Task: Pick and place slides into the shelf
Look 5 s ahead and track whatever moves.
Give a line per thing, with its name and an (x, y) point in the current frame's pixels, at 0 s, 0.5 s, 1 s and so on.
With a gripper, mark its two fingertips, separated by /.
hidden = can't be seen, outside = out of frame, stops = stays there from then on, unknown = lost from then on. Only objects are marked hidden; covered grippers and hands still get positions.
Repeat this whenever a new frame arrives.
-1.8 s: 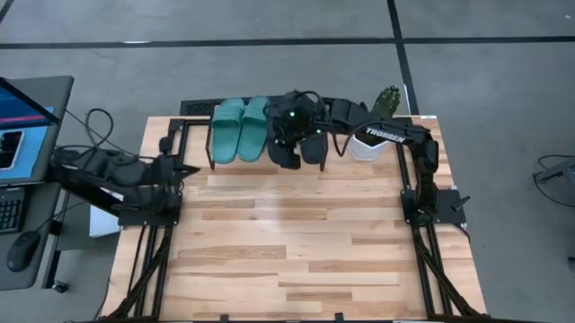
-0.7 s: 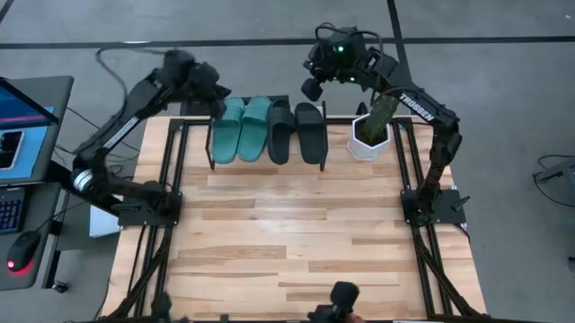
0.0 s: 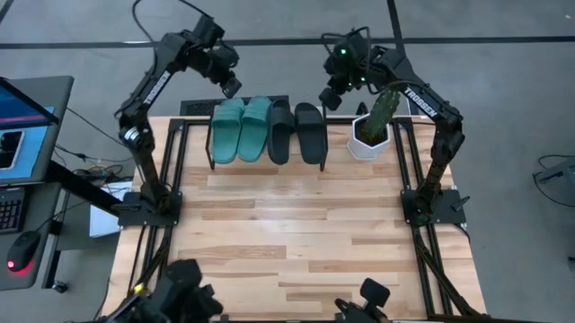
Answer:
teal slide sandal: (226, 130) (226, 130) (226, 130) (226, 130) (225, 133) (222, 137) (219, 141) stops
teal slide sandal: (254, 128) (254, 128) (254, 128) (254, 128) (253, 131) (250, 134) (248, 138) stops
robot's left gripper: (239, 85)/(239, 85) (254, 89)/(254, 89) (257, 90)/(257, 90) (252, 94)/(252, 94) (257, 103)/(257, 103) (251, 115)/(251, 115) (245, 115)/(245, 115) (241, 114)/(241, 114) (248, 112)/(248, 112) (258, 121)/(258, 121) (260, 127)/(260, 127)
robot's right gripper: (328, 83)/(328, 83) (324, 92)/(324, 92) (321, 99)/(321, 99) (318, 103)/(318, 103) (316, 109)/(316, 109) (317, 109)/(317, 109) (317, 109)/(317, 109) (318, 107)/(318, 107) (324, 101)/(324, 101) (323, 103)/(323, 103) (319, 108)/(319, 108)

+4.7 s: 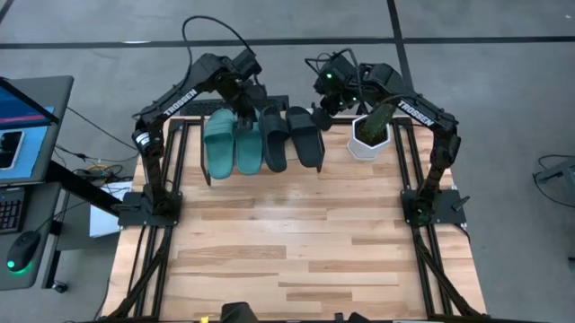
teal slide sandal: (218, 144) (222, 144) (226, 144) (226, 144) (226, 144) (226, 144) (226, 144) (227, 144) (232, 142) (238, 136) (240, 134)
teal slide sandal: (248, 140) (251, 140) (256, 141) (256, 141) (256, 141) (256, 141) (256, 141) (257, 142) (260, 140) (266, 135) (268, 133)
black slide sandal: (274, 138) (277, 139) (282, 140) (282, 140) (282, 140) (284, 139) (285, 137) (286, 136) (287, 134) (292, 132) (293, 130)
black slide sandal: (305, 136) (308, 137) (313, 138) (313, 138) (313, 138) (313, 138) (313, 138) (313, 138) (316, 136) (322, 132) (324, 131)
black shoe rack: (262, 144) (265, 144) (270, 144) (270, 144) (270, 144) (270, 144) (270, 144) (270, 144) (274, 142) (280, 138) (282, 136)
robot's left gripper: (258, 122)/(258, 122) (264, 127)/(264, 127) (269, 127)/(269, 127) (257, 116)/(257, 116) (228, 94)/(228, 94) (218, 96)/(218, 96) stops
robot's right gripper: (321, 106)/(321, 106) (319, 108)/(319, 108) (318, 110)/(318, 110) (305, 132)/(308, 125) (291, 142)/(296, 125) (292, 132)/(297, 120) (288, 128)/(288, 127) (299, 120)/(299, 119) (300, 126)/(300, 126) (309, 120)/(309, 120) (308, 120)/(309, 118)

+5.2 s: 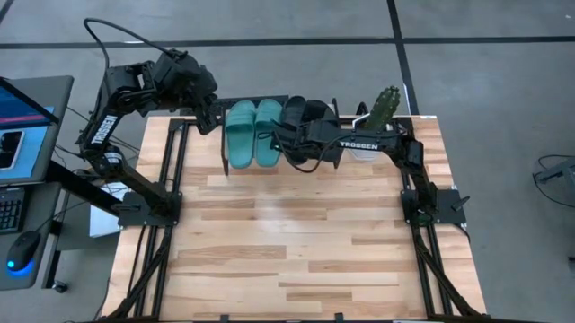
teal slide sandal: (240, 134) (240, 134) (238, 136) (236, 137) (236, 139) (239, 140) (233, 144) stops
teal slide sandal: (268, 133) (268, 133) (265, 135) (263, 137) (263, 138) (266, 139) stops
robot's left gripper: (218, 98)/(218, 98) (218, 98)/(218, 98) (222, 105)/(222, 105) (224, 109)/(224, 109) (224, 108)/(224, 108) (224, 108)/(224, 108) (224, 108)/(224, 108) (224, 108)/(224, 108) (233, 119)/(233, 119) (263, 118)/(263, 118) (271, 125)/(271, 125)
robot's right gripper: (306, 123)/(308, 117) (298, 121)/(304, 108) (300, 91)/(303, 84) (305, 91)/(305, 91) (297, 109)/(297, 109) (298, 112)/(298, 112) (298, 116)/(298, 116) (304, 98)/(304, 95) (305, 88)/(307, 84) (328, 60)/(332, 57) (337, 71)/(340, 66)

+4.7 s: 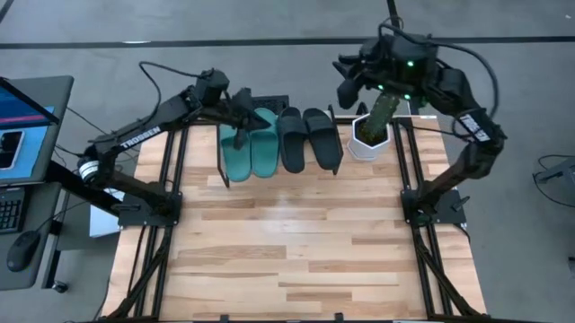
robot's left gripper: (271, 125)/(271, 125) (273, 127)/(273, 127) (276, 127)/(276, 127) (276, 126)/(276, 126) (278, 123)/(278, 123) (287, 128)/(287, 128) (284, 129)/(284, 129) (272, 115)/(272, 115) (232, 123)/(232, 123) (223, 161)/(223, 161) (226, 176)/(226, 176)
robot's right gripper: (333, 63)/(336, 59) (335, 72)/(339, 68) (336, 75)/(339, 71) (336, 75)/(339, 71) (336, 75)/(339, 71) (336, 75)/(339, 71) (337, 81)/(339, 77) (324, 97)/(326, 93) (356, 123)/(357, 119) (364, 162)/(364, 158) (375, 184)/(375, 184)

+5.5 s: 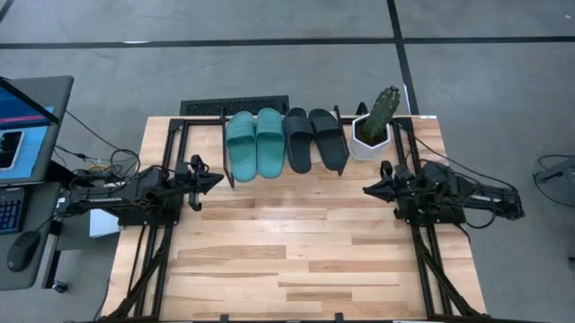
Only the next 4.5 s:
robot's left gripper: (225, 177)/(225, 177) (226, 173)/(226, 173) (227, 180)/(227, 180) (229, 184)/(229, 184) (229, 184)/(229, 184) (229, 190)/(229, 190) stops

